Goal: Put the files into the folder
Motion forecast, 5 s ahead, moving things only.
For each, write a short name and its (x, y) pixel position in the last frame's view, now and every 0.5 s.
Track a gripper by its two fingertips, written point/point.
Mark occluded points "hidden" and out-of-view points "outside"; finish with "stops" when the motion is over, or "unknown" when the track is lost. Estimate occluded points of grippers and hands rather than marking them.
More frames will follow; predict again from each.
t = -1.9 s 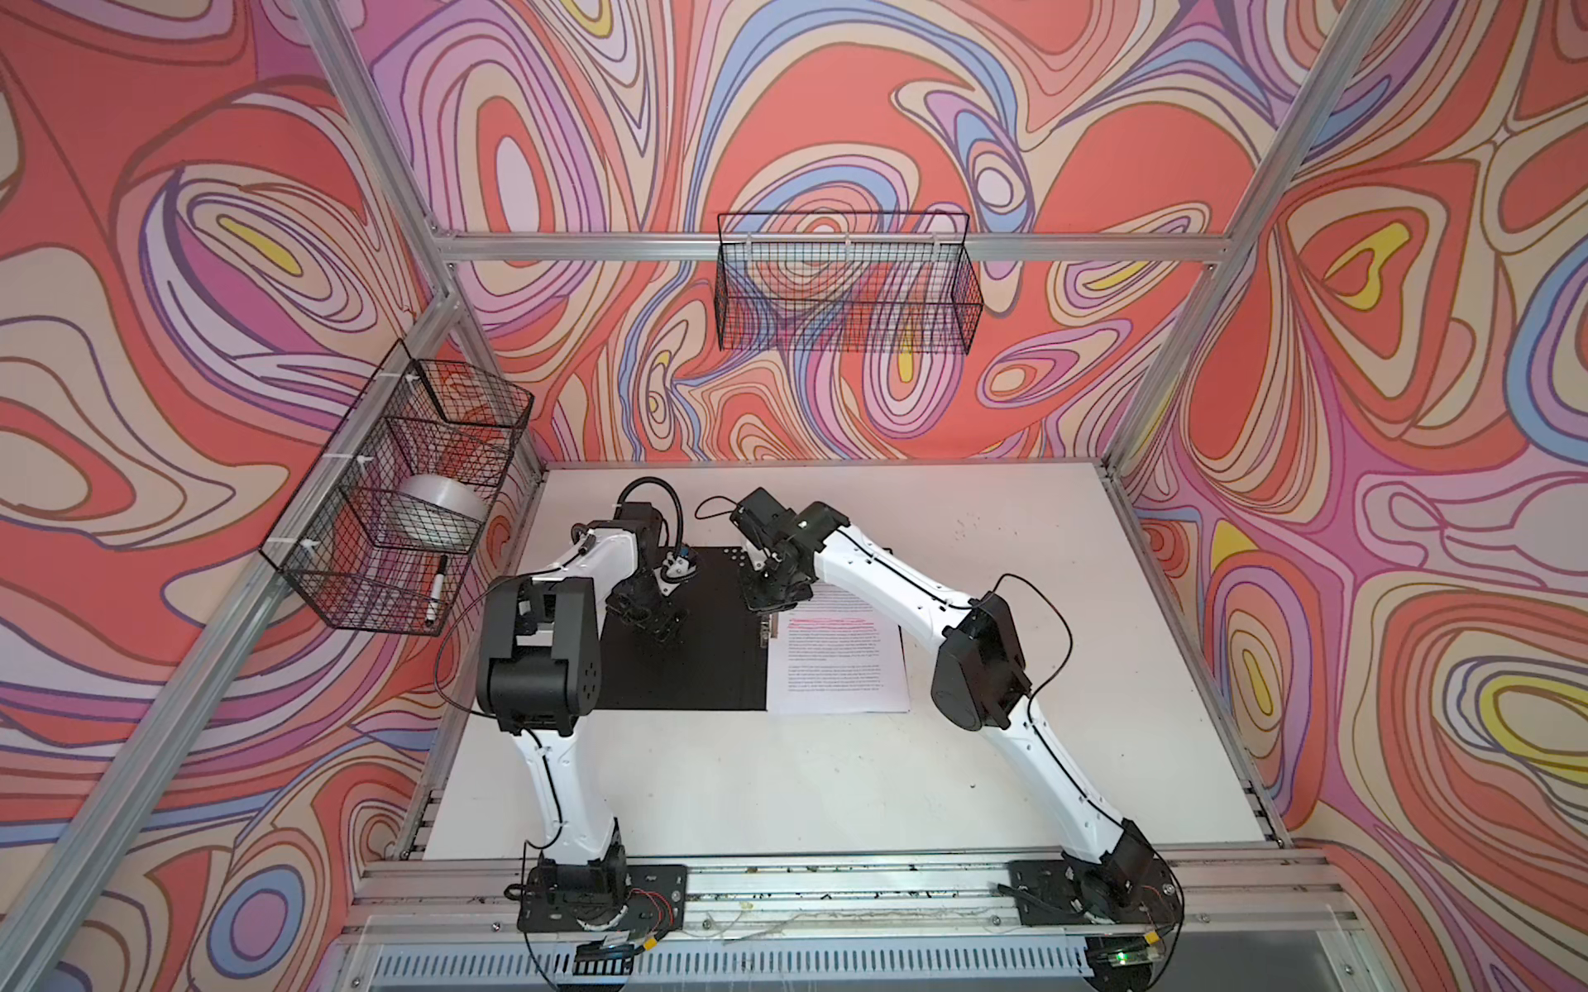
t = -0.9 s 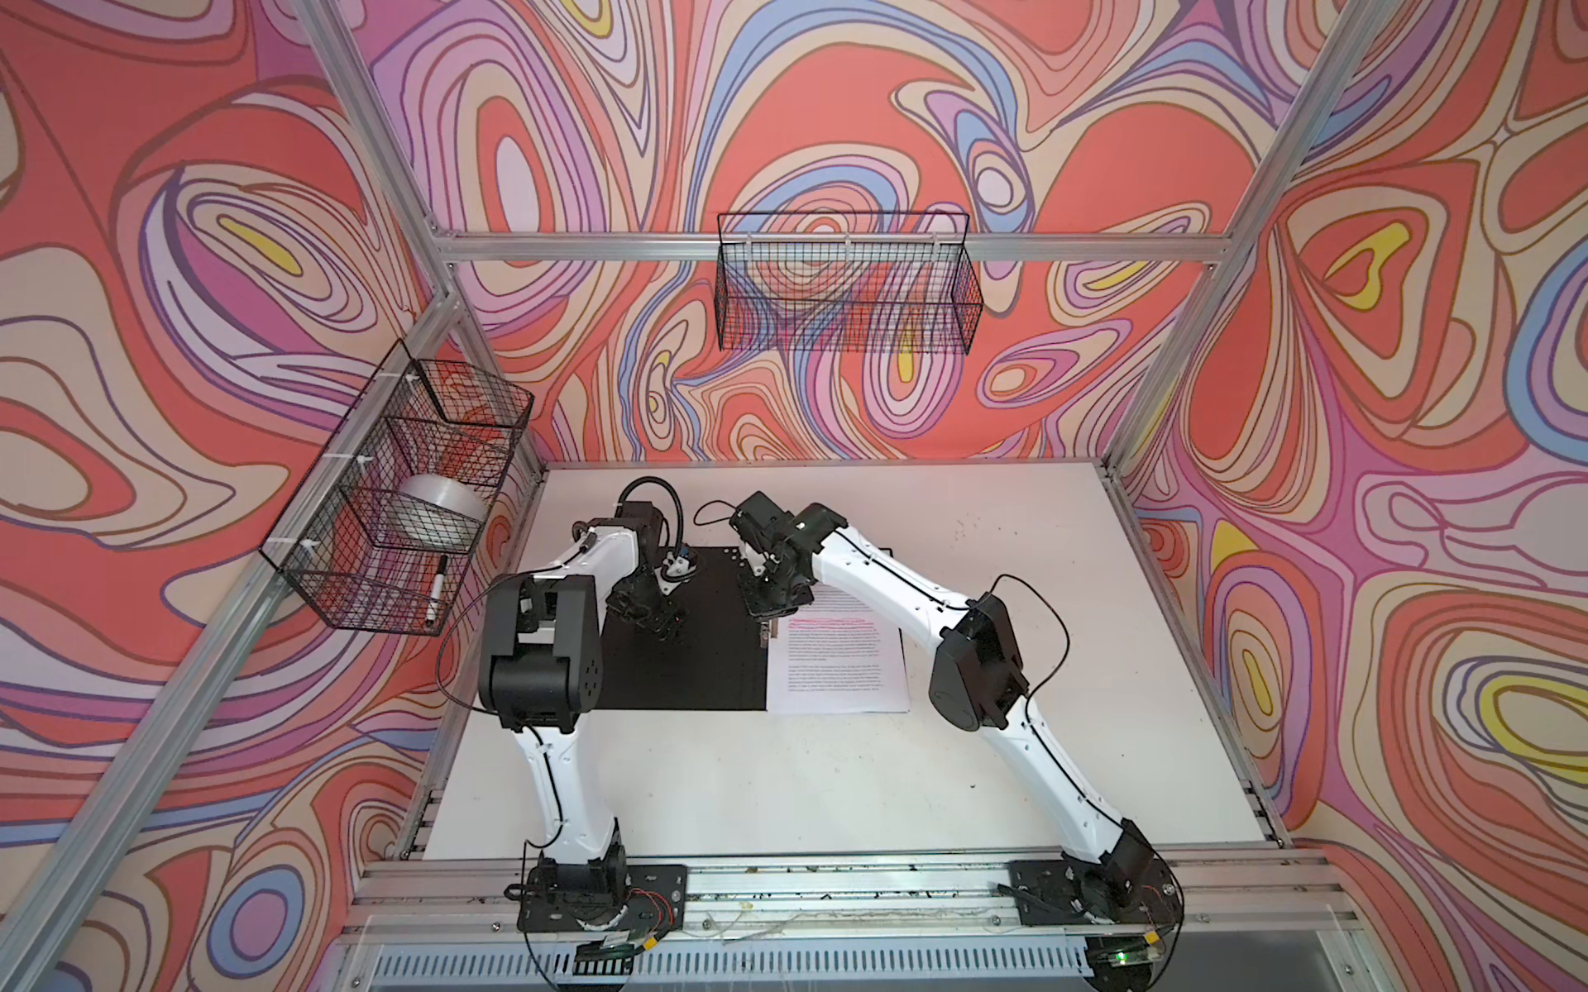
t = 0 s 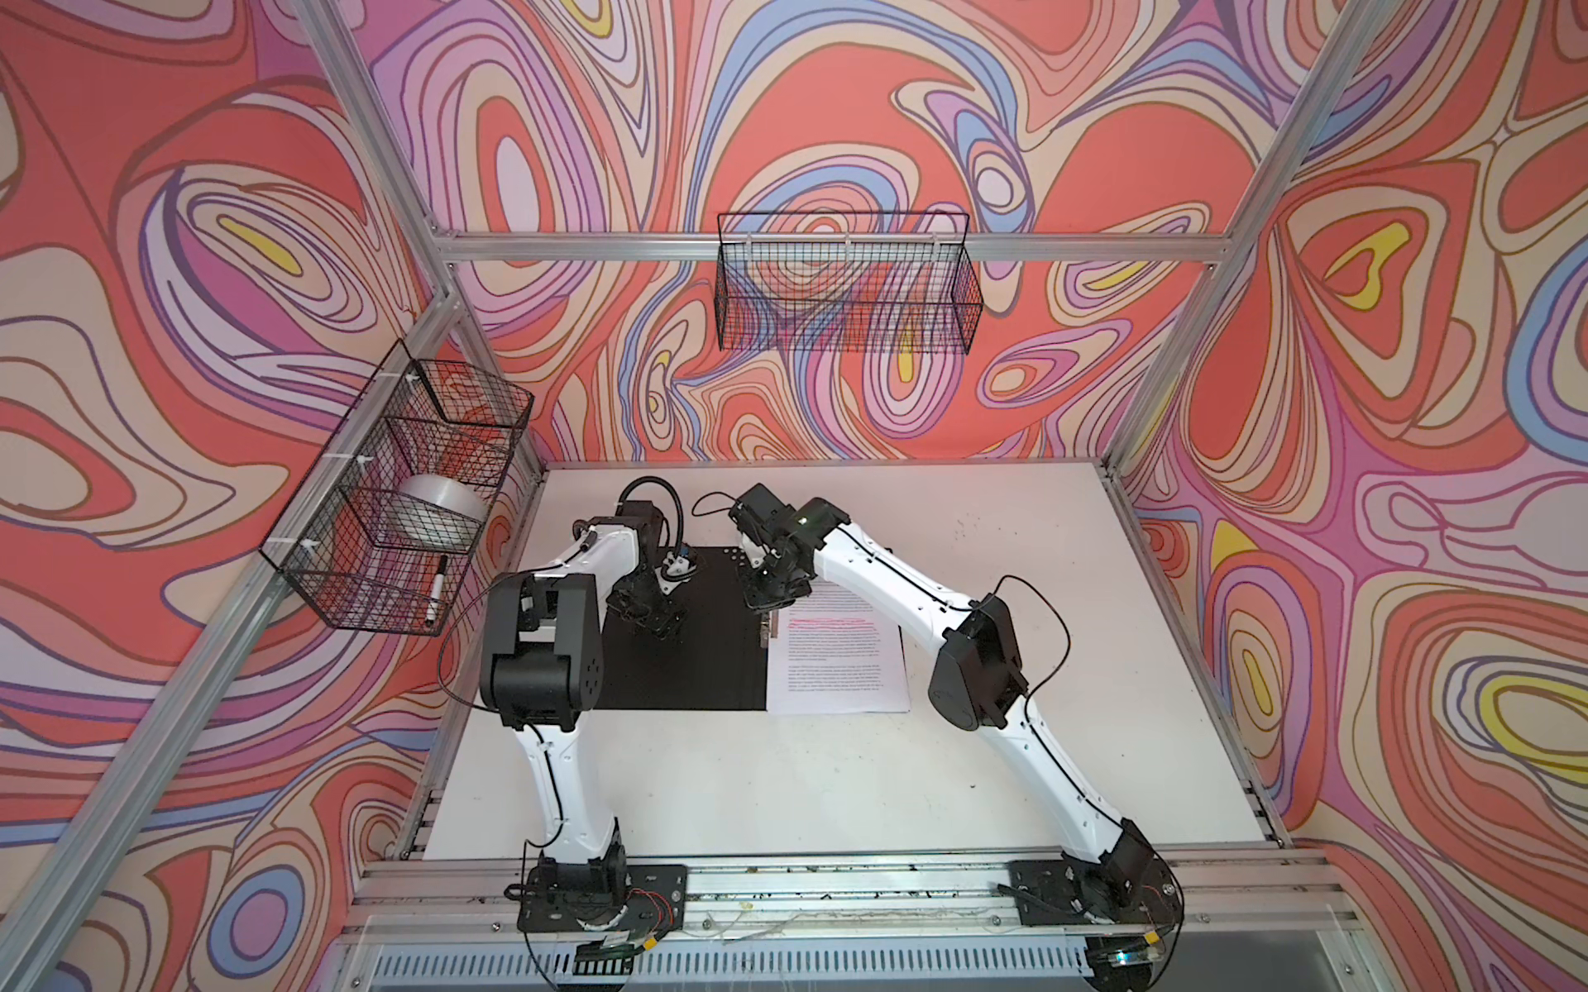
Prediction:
robot's left gripper: (640, 622)/(673, 641) (641, 622)/(673, 640) (640, 622)/(673, 640) (640, 623)/(672, 640) (639, 623)/(672, 640) (637, 622)/(669, 639) (636, 621)/(669, 637) (634, 605)/(670, 622) (611, 607)/(656, 614) (600, 635)/(647, 631) (600, 644)/(645, 637)
robot's right gripper: (752, 607)/(757, 606) (755, 617)/(759, 616) (761, 626)/(765, 625) (765, 636)/(768, 636) (769, 645)/(772, 644) (766, 644)/(770, 643) (765, 636)/(774, 634) (759, 610)/(777, 606) (823, 553)/(851, 553) (906, 604)/(940, 615) (906, 605)/(936, 620)

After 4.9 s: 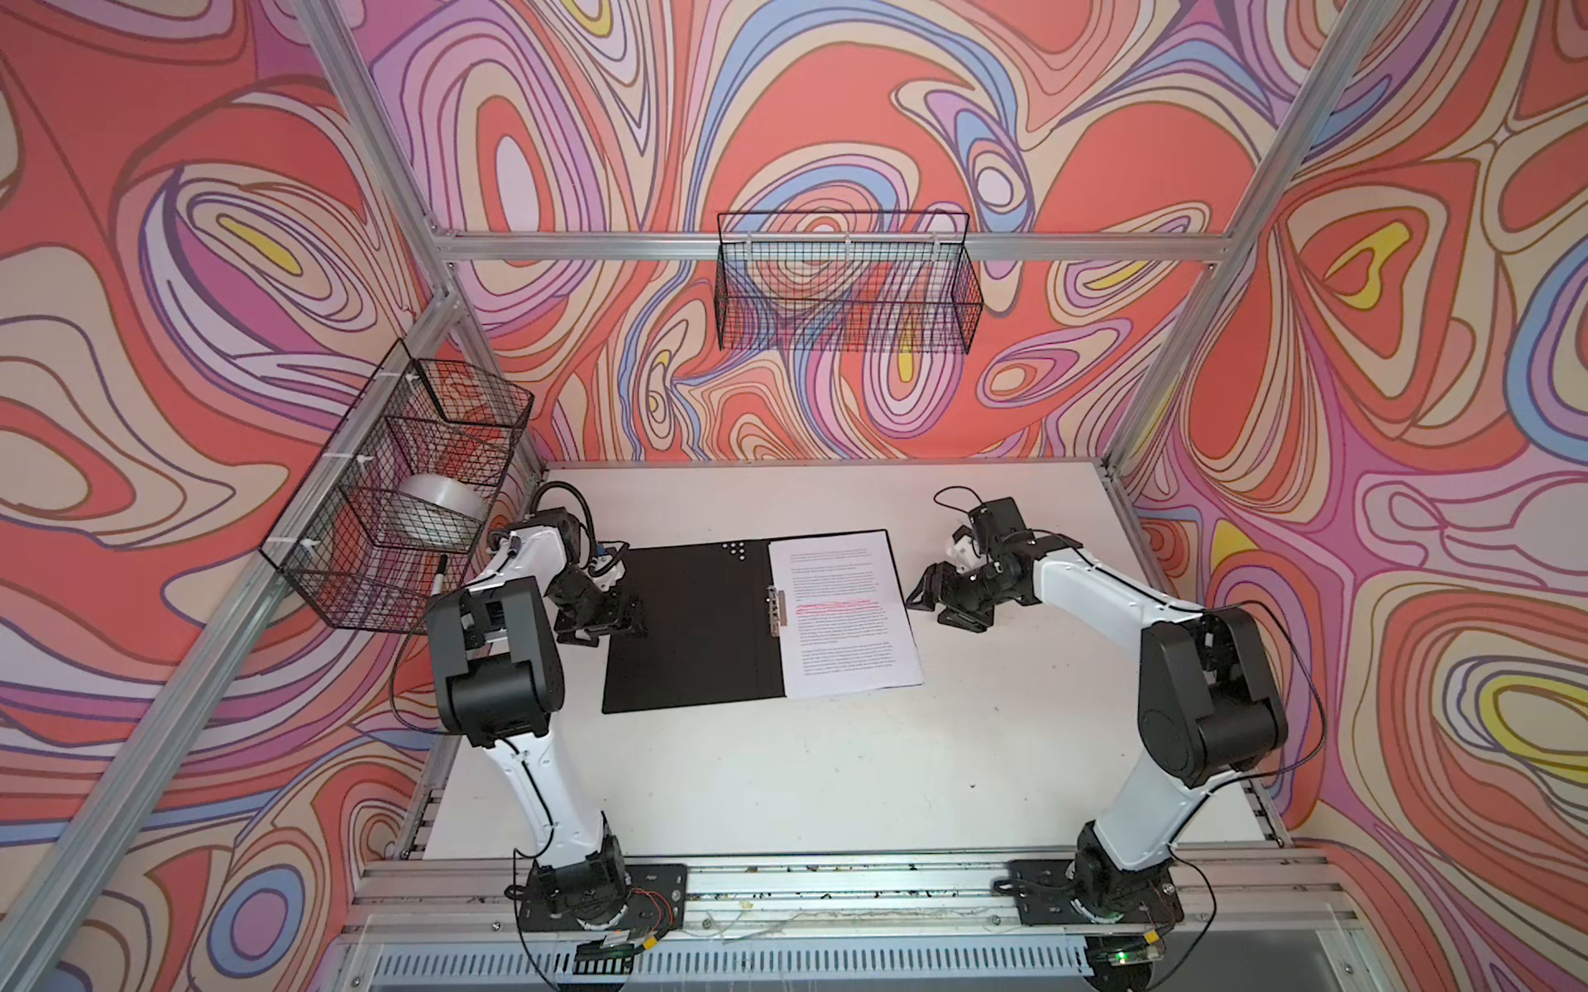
blue folder with black interior: (762, 618) (762, 618) (762, 618) (762, 618) (764, 622) (771, 642) (769, 649) stops
robot's left gripper: (599, 644)/(645, 637) (650, 589)/(691, 592) (697, 551)/(736, 557) (728, 530)/(768, 535) (738, 538)/(776, 539) (751, 562)/(782, 558) (744, 565)/(777, 559) (732, 561)/(767, 552) (734, 561)/(767, 551) (738, 572)/(768, 560) (738, 573)/(767, 562)
robot's right gripper: (907, 605)/(937, 620) (902, 644)/(930, 662) (880, 700)/(907, 722) (854, 713)/(882, 735) (826, 721)/(854, 742) (811, 712)/(836, 736) (796, 709)/(819, 736) (796, 717)/(822, 745) (763, 716)/(783, 748) stops

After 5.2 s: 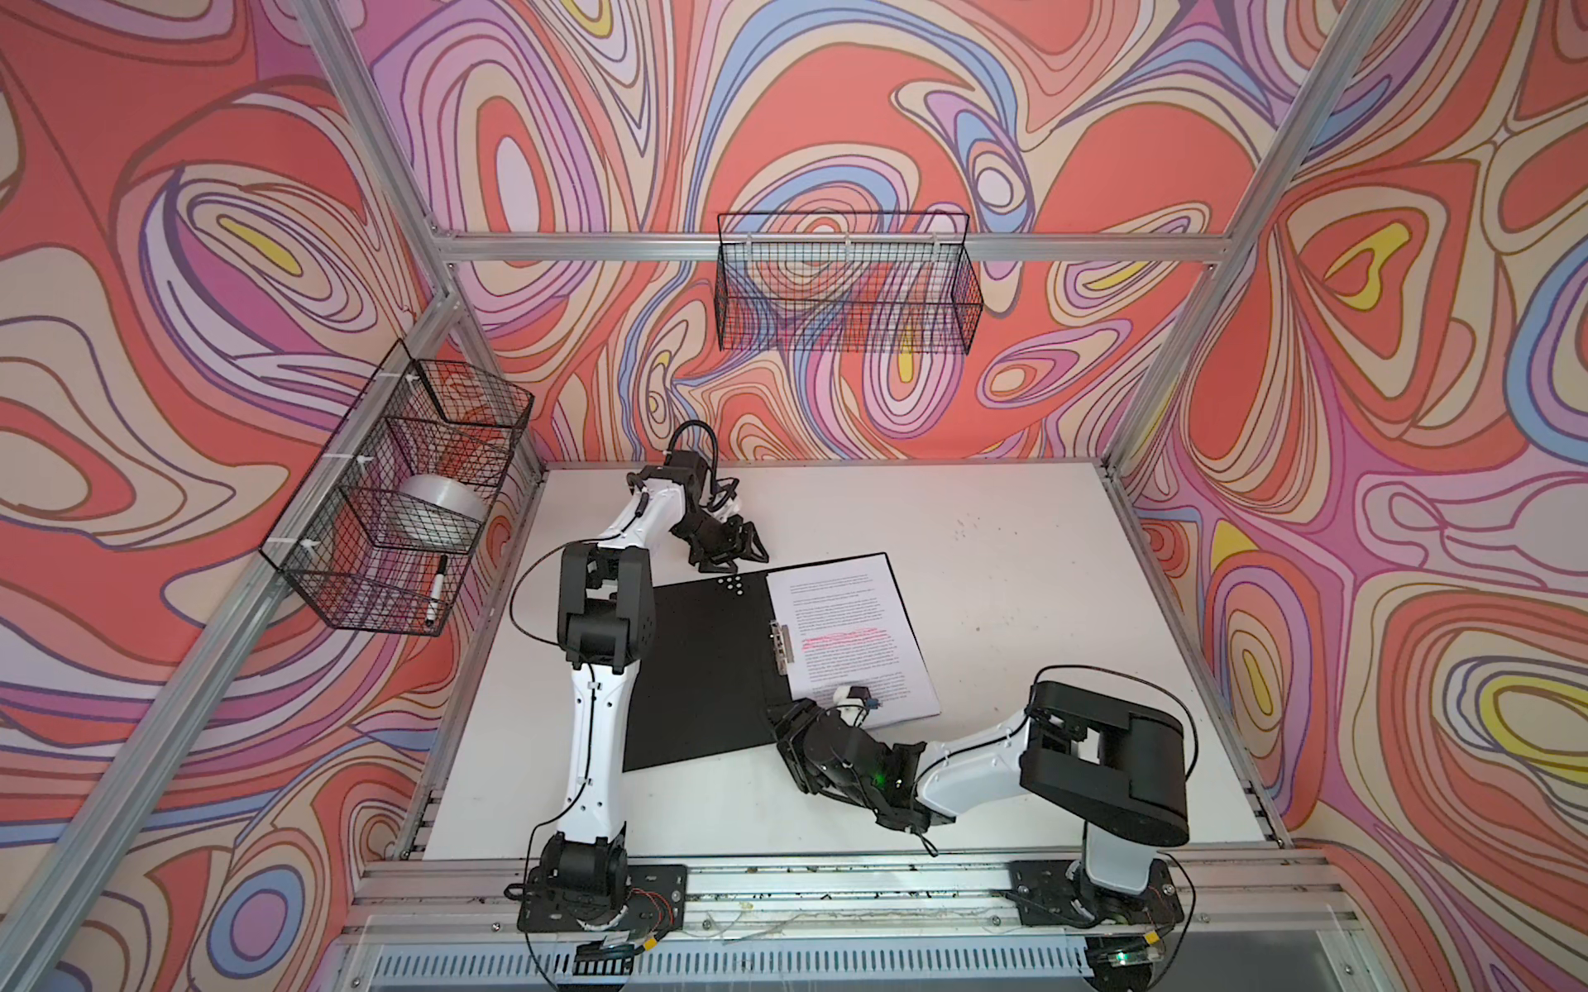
blue folder with black interior: (769, 655) (781, 661) (786, 664) (789, 655) (802, 632) (813, 622) (808, 618) (803, 614) (800, 607) (772, 578) (758, 572)
white printed paper sheets: (849, 645) (860, 639) (863, 636) (868, 630) (881, 608) (892, 600) (888, 599) (884, 598) (883, 600) (843, 580) (823, 582)
robot's left gripper: (738, 573)/(767, 563) (742, 581)/(770, 568) (736, 586)/(767, 573) (685, 538)/(725, 521) (640, 634)/(683, 604) (631, 691)/(673, 656) (654, 703)/(687, 665) (669, 687)/(688, 664) (682, 648)/(683, 647) (665, 593)/(666, 592) (663, 573)/(664, 573)
robot's right gripper: (766, 708)/(780, 741) (786, 695)/(795, 725) (803, 711)/(807, 720) (809, 701)/(809, 701) (820, 670)/(820, 670) (827, 655)/(827, 655) (822, 655)/(822, 656) (820, 654)/(821, 656) (815, 654)/(817, 669) (784, 674)/(786, 697) (783, 670)/(790, 697)

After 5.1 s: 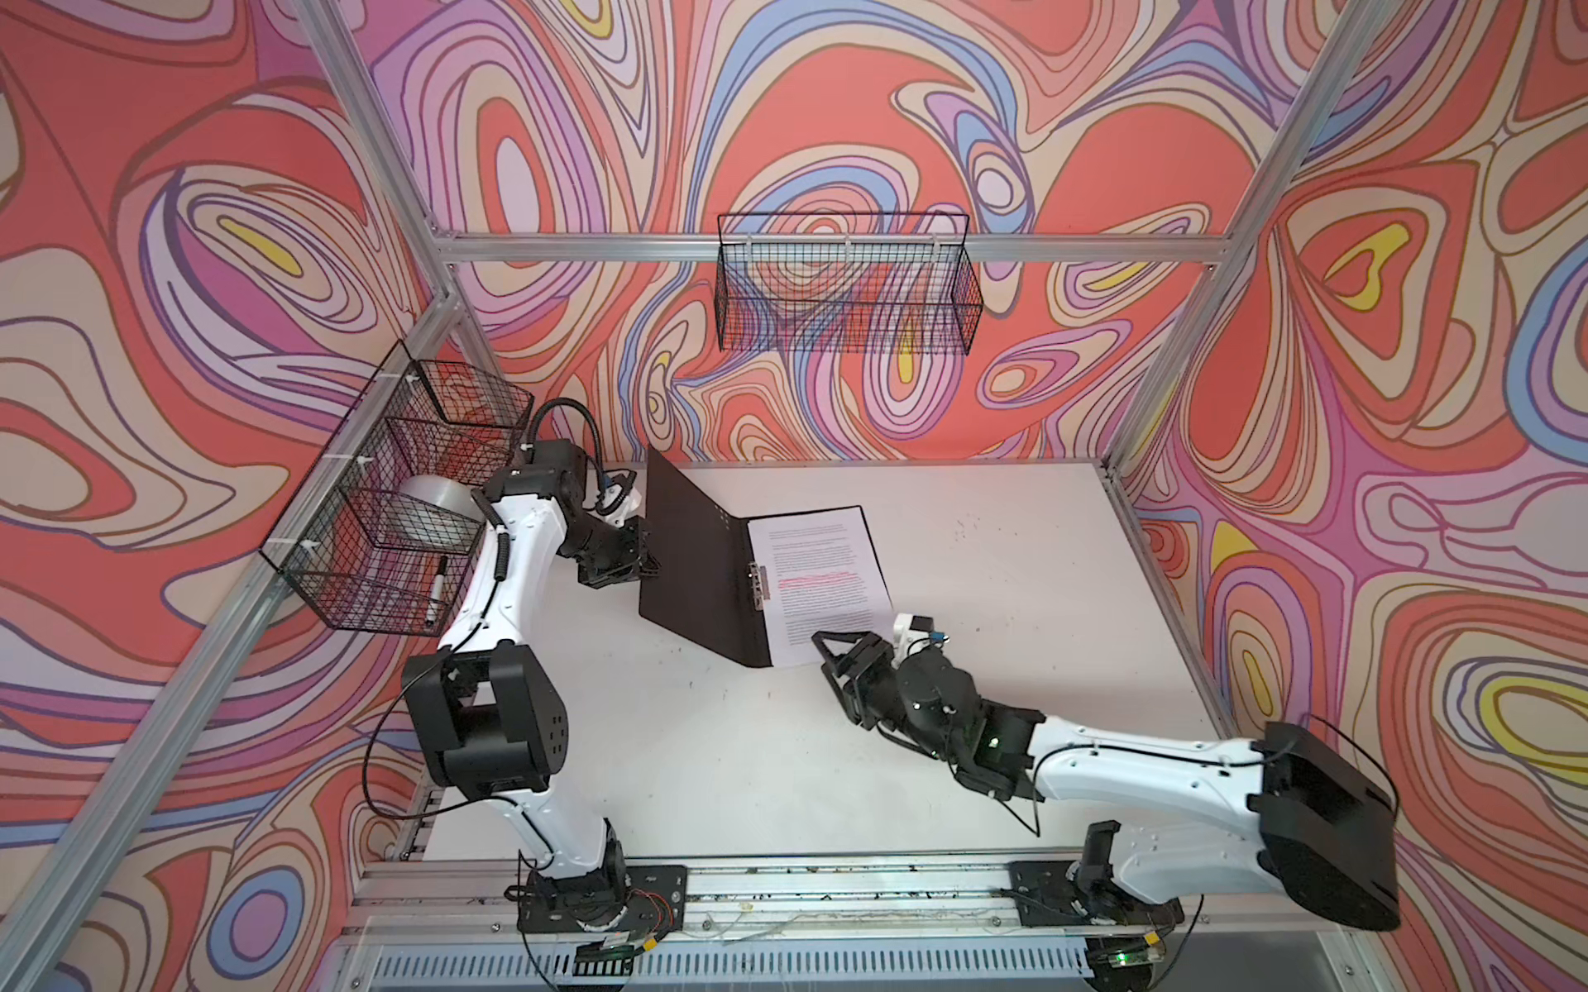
blue folder with black interior: (757, 573) (762, 613) (769, 618) (782, 622) (803, 631) stops
white printed paper sheets: (821, 585) (819, 645) (821, 650) (821, 650) (821, 650) (821, 650) (821, 650) hidden hidden hidden hidden
robot's left gripper: (660, 573)/(661, 572) (665, 580)/(667, 581) (677, 584)/(679, 584) (698, 580)/(720, 581) (748, 581)/(774, 577) (778, 579)/(800, 571) (786, 584)/(808, 575) (759, 611)/(787, 607) (714, 631)/(746, 628) (718, 662)/(748, 655) (721, 670)/(749, 661)
robot's right gripper: (815, 635)/(823, 664) (894, 608)/(912, 637) (905, 628)/(928, 657) (896, 624)/(916, 653) (896, 605)/(913, 635) (897, 588)/(912, 619) (903, 573)/(911, 606) (901, 591)/(909, 624) (895, 595)/(916, 623) (877, 589)/(900, 613) (859, 569)/(879, 593)

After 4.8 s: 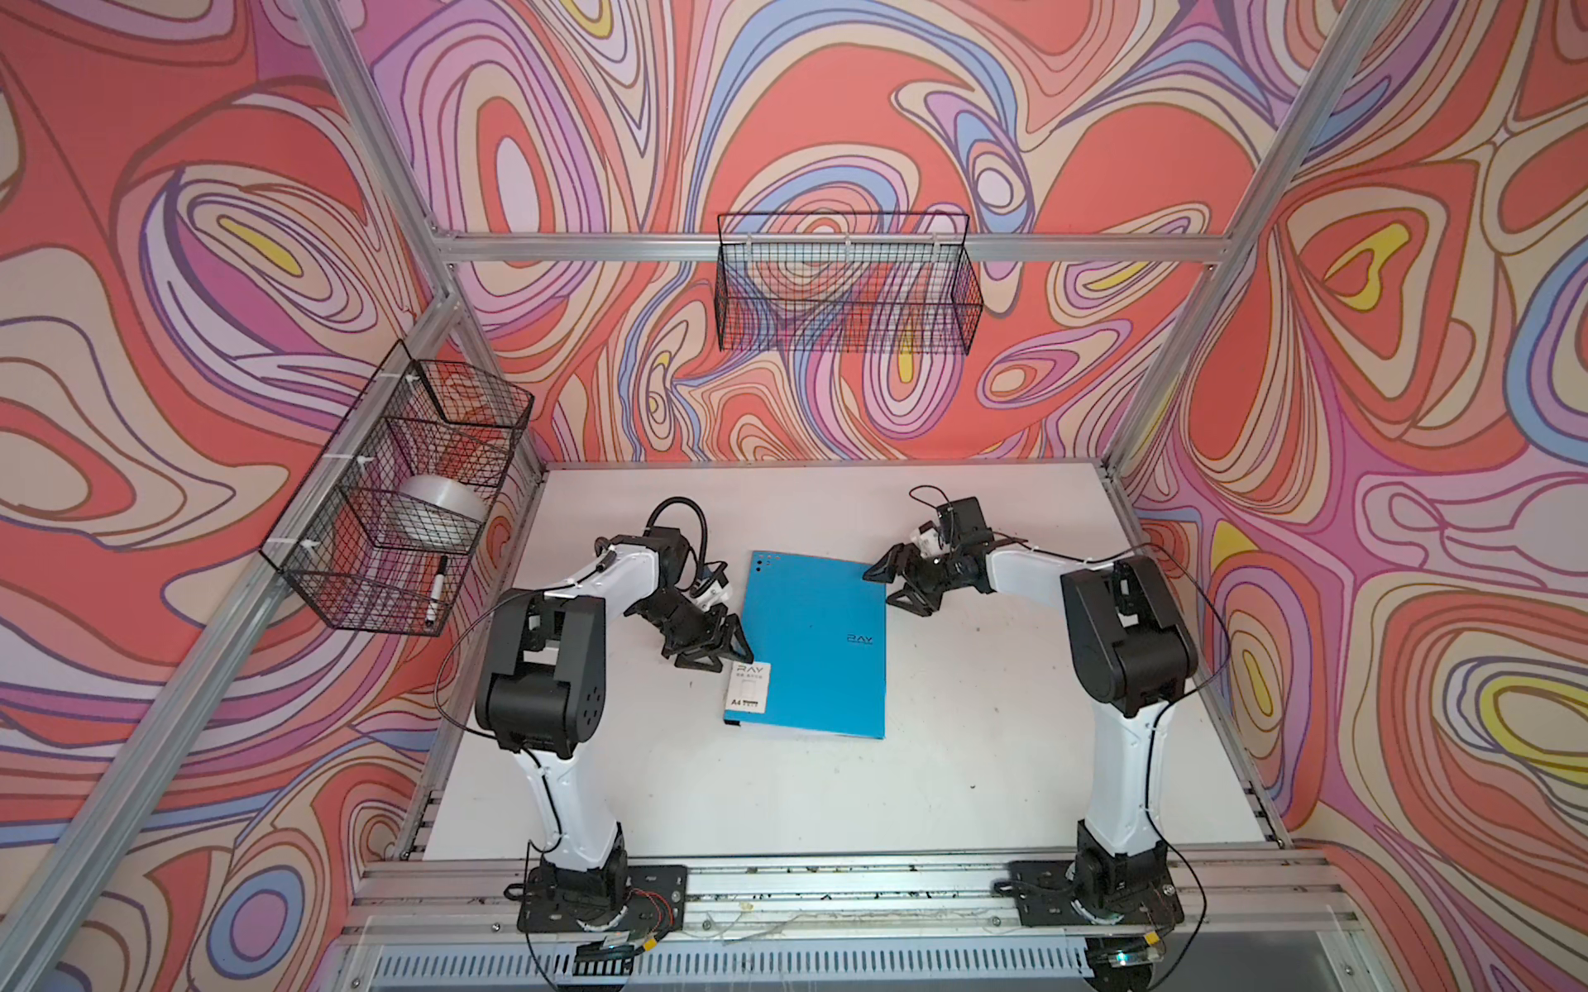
robot's left gripper: (722, 668)/(750, 660) (702, 663)/(732, 657) (634, 603)/(692, 605) (615, 620)/(670, 618) (594, 617)/(649, 608) (603, 619)/(657, 614) (619, 600)/(674, 603) (624, 596)/(680, 600) (624, 597)/(680, 600) (623, 597)/(680, 601) (635, 627)/(691, 635)
robot's right gripper: (865, 576)/(887, 599) (858, 565)/(878, 588) (904, 501)/(947, 518) (998, 574)/(1059, 583) (1027, 570)/(1089, 584) (1028, 592)/(1089, 608) (1021, 581)/(1078, 592) (1012, 566)/(1068, 575) stops

